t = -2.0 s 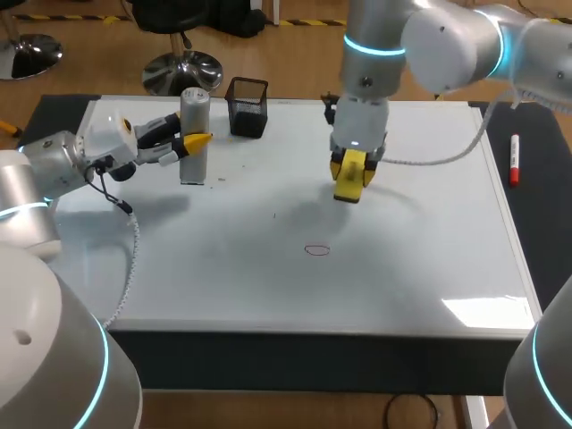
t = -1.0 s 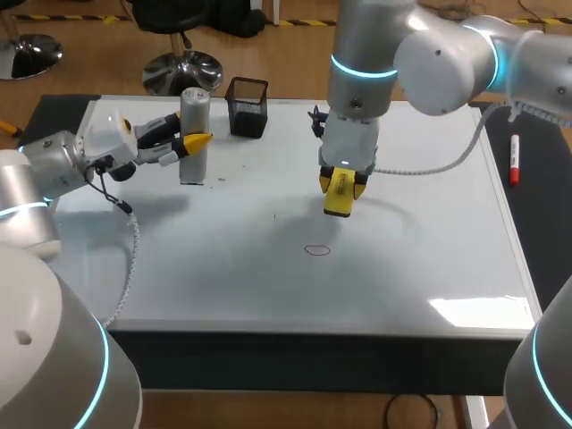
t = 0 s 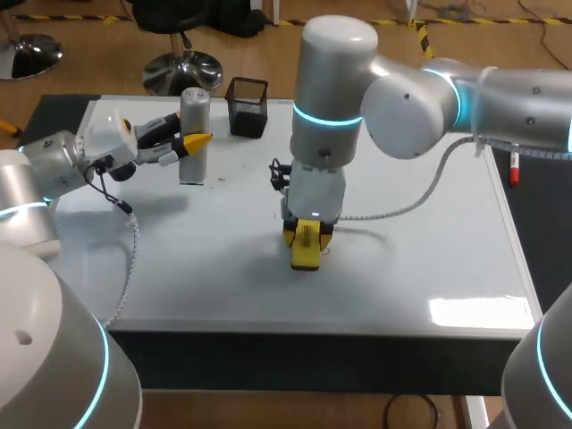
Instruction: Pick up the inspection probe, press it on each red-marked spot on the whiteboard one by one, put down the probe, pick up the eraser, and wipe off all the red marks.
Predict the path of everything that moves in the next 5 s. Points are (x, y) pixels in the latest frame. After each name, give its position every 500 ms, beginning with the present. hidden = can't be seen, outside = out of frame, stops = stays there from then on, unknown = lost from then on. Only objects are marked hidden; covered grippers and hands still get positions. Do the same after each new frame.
yellow whiteboard eraser: (307, 244) (300, 249) (318, 250) (335, 251) (346, 234) (356, 218) (363, 205) (370, 191) (366, 168) (356, 140) (346, 118)
robot's right gripper: (307, 243) (301, 250) (315, 253) (337, 253) (344, 253) (358, 223) (365, 208) (370, 199) (383, 164) (375, 136) (342, 117)

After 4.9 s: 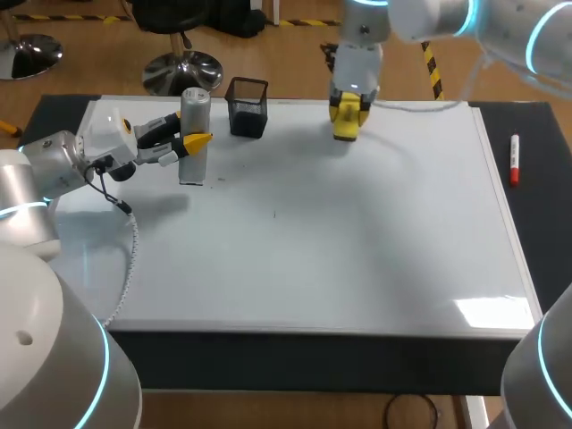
yellow whiteboard eraser: (348, 118) (337, 120) (332, 122) stops
robot's right gripper: (348, 119) (332, 119) (332, 124) (334, 126) (337, 121) (351, 104) (385, 84) (400, 81) (409, 76) (421, 82) (422, 82)

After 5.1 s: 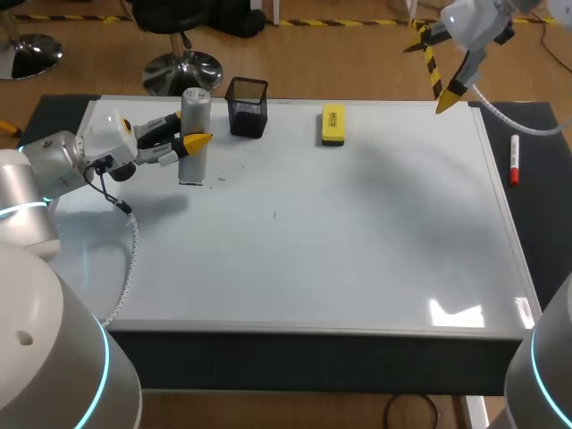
gray cylindrical inspection probe: (194, 137) (194, 135) (204, 109) (216, 73) (231, 49) (241, 46) (245, 56) (248, 64) (249, 71) (251, 79) (252, 81)
robot's left gripper: (199, 123) (199, 123) (207, 98) (220, 60) (237, 35) (248, 31) (250, 40) (255, 47) (256, 58) (258, 64) (258, 67)

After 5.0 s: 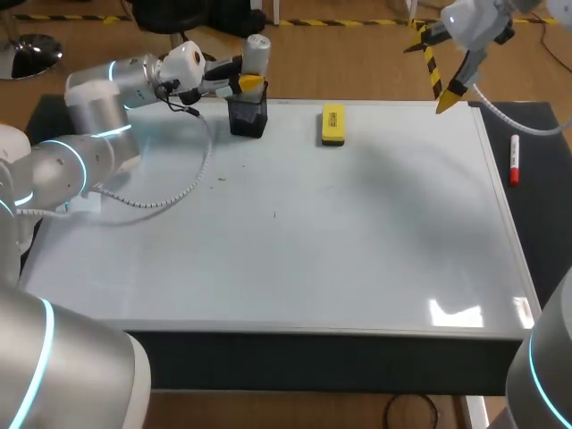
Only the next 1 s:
robot's left gripper: (258, 67) (259, 67) (246, 60)

